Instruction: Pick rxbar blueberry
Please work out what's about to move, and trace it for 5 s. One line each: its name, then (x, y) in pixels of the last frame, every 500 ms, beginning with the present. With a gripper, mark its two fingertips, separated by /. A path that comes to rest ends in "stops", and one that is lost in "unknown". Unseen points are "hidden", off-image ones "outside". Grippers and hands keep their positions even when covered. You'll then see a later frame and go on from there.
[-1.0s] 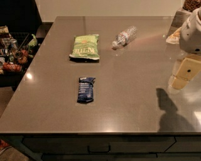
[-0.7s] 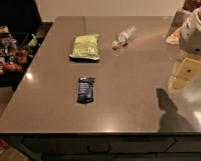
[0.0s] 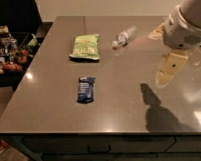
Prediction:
blue RXBAR snack bar: (86, 90) (86, 90) (86, 90) (86, 90) (86, 90) (86, 90) (86, 90) (84, 88) (83, 86) (90, 74) (98, 62)
robot gripper: (160, 86)/(150, 37) (138, 84)/(122, 43) (121, 85)/(100, 45) (108, 92)/(84, 56) (102, 96)/(76, 64) (100, 99)/(73, 69) (95, 101)/(73, 76) (89, 97)/(76, 79) (84, 93)/(79, 82) (90, 81)/(84, 69) (95, 68)/(90, 56)

